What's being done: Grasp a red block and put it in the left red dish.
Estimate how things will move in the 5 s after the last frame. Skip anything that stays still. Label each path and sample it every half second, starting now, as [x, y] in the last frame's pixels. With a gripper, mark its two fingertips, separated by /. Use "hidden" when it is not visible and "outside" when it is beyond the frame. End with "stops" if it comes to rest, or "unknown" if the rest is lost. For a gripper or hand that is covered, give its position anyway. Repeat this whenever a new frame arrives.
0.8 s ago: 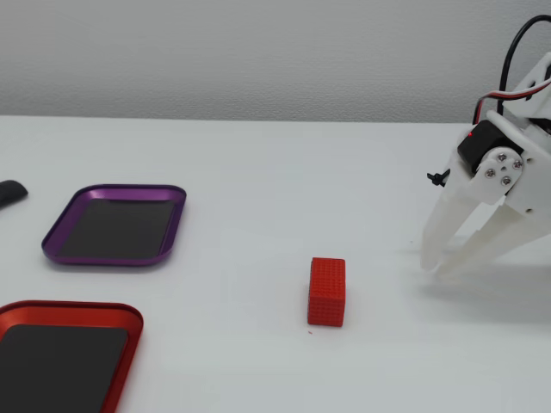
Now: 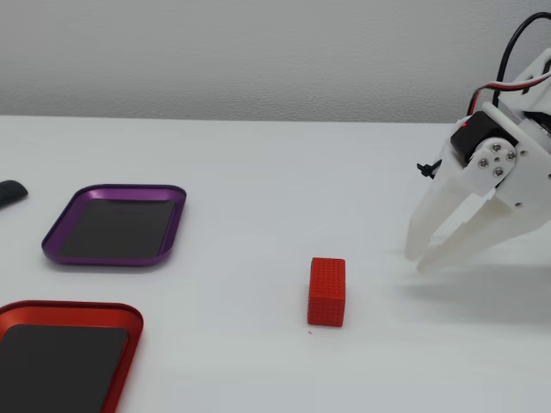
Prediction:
red block: [327, 292] [327, 292] [327, 292] [327, 292] [323, 290] [328, 288] [360, 191] [346, 136] [201, 222] [91, 325] [61, 359]
white robot gripper: [412, 259]/[420, 271] [346, 243]/[407, 257] [283, 244]/[387, 259] [271, 290]/[371, 306] [268, 277]/[348, 291] [299, 277]/[343, 283] [321, 174]/[370, 190] [304, 102]/[363, 145] [161, 189]/[221, 225] [56, 295]/[115, 318] [28, 329]/[88, 348]

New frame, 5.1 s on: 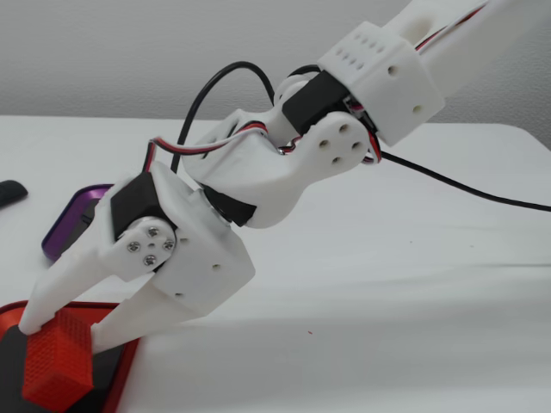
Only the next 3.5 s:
red block: [58, 362] [0, 388] stops
white robot gripper: [25, 332]/[85, 351] [49, 344]/[98, 362] [112, 83]/[224, 152] [345, 13]/[405, 77] [356, 102]/[402, 188] [395, 246]/[430, 271] [409, 256]/[431, 274] [422, 266]/[432, 277]

